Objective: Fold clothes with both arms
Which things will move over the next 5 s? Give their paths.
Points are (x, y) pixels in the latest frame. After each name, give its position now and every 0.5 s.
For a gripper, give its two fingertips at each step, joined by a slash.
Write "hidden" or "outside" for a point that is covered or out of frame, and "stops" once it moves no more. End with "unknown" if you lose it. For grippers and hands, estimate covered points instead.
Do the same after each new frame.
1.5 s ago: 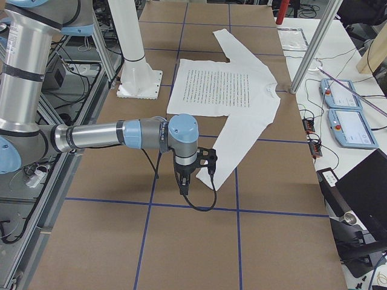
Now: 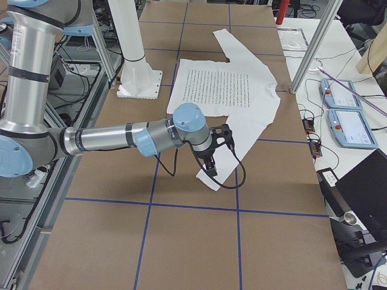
white long-sleeve printed shirt: (233, 97) (233, 97) (233, 97) (233, 97) (233, 97) (233, 97) (233, 97) (232, 95) (231, 93) (230, 91) (228, 89)
robot's right gripper: (209, 152)/(215, 172) (216, 161)/(218, 180) (213, 174)/(214, 190) (210, 179)/(211, 192) (213, 182)/(214, 193) (213, 185)/(214, 194) (214, 186)/(214, 187) (221, 167)/(221, 168) (238, 120)/(238, 121) (249, 76)/(249, 76) (252, 55)/(252, 55)

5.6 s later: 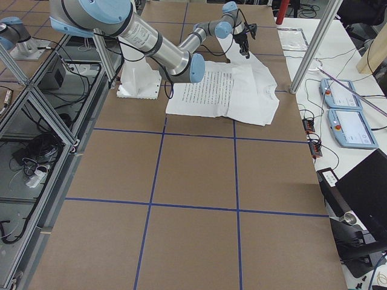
robot's left gripper: outside outside outside outside (220, 9)/(214, 14) (217, 22)/(211, 27) (218, 28)/(212, 33) (217, 32)/(212, 36) (218, 34)/(214, 37) stops
robot's right gripper: (248, 58)/(248, 58) (250, 53)/(249, 59) (255, 54)/(255, 63) (254, 76)/(258, 88) (245, 109)/(253, 123) (240, 116)/(248, 131) stops

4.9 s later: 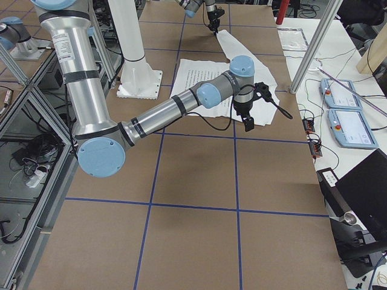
robot's left gripper: (217, 35)/(215, 37) (218, 34)/(218, 34) (231, 25)/(231, 25) (248, 27)/(247, 27) (245, 50)/(245, 50) (237, 74)/(237, 74) (231, 83)/(230, 84) (229, 65)/(224, 68) (235, 41)/(229, 45) (238, 28)/(230, 33) (238, 28)/(230, 32)
robot's right gripper: (239, 116)/(247, 130) (239, 116)/(247, 130) (239, 116)/(247, 131) (238, 117)/(246, 132) (237, 119)/(245, 134) (237, 120)/(245, 135) (238, 119)/(245, 134) (241, 99)/(246, 113) (240, 81)/(243, 91) (240, 77)/(242, 84) (238, 86)/(239, 90)

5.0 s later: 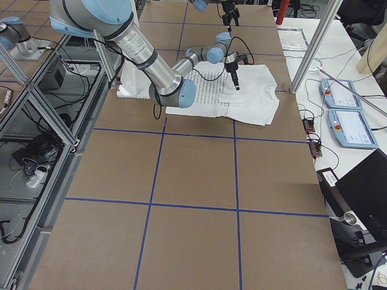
robot's left gripper: (238, 28)/(230, 32) (238, 28)/(230, 32) (237, 28)/(230, 32) (237, 28)/(230, 32) (237, 28)/(230, 33) (237, 28)/(230, 33) (237, 28)/(230, 33) (237, 28)/(230, 33) (237, 28)/(230, 33) (235, 28)/(229, 32) (219, 31)/(215, 35)
robot's right gripper: (237, 86)/(238, 90) (235, 90)/(236, 94) (234, 92)/(235, 95) (234, 94)/(235, 96) (234, 94)/(234, 96) (234, 96)/(234, 96) (237, 101)/(237, 102) (236, 109)/(236, 109) (237, 108)/(238, 110) (232, 89)/(234, 98) (208, 83)/(207, 94)

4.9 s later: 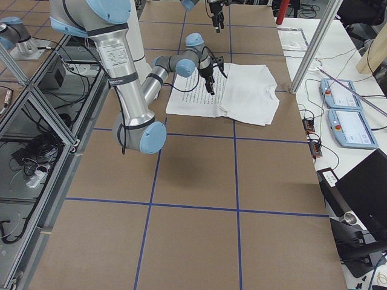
robot's left gripper: (223, 30)/(219, 34) (204, 42)/(202, 46) (192, 53)/(191, 58) (188, 57)/(186, 63) (186, 59)/(184, 64) (184, 61)/(183, 65) (184, 62)/(183, 65) (184, 62)/(184, 62) (182, 56)/(182, 56) stops
robot's right gripper: (213, 84)/(214, 95) (191, 84)/(189, 96) (187, 85)/(185, 97) (187, 85)/(185, 97) (187, 85)/(185, 97) (187, 85)/(185, 97) (188, 85)/(186, 97) (185, 87)/(183, 98) (176, 93)/(172, 104) (173, 101)/(170, 109) (173, 104)/(170, 112)

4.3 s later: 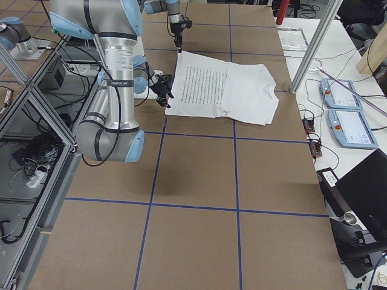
white long-sleeve printed shirt: (223, 89) (223, 89) (223, 89) (223, 89) (223, 89) (223, 89) (221, 88) (220, 86) (218, 84) stops
robot's left gripper: (181, 54)/(181, 54) (181, 53)/(181, 54) (181, 53)/(181, 54) (181, 53)/(181, 53) (181, 53)/(181, 53) (181, 53)/(181, 53) (181, 52)/(181, 52) (179, 46)/(179, 46) (175, 22)/(175, 22) (186, 27)/(186, 27) (214, 26)/(214, 26)
robot's right gripper: (173, 99)/(170, 108) (173, 103)/(170, 111) (173, 105)/(170, 113) (172, 107)/(170, 114) (171, 107)/(169, 113) (171, 109)/(170, 113) (171, 110)/(171, 110) (169, 96)/(169, 96) (169, 77)/(169, 77) (178, 71)/(178, 71) (202, 72)/(202, 72)

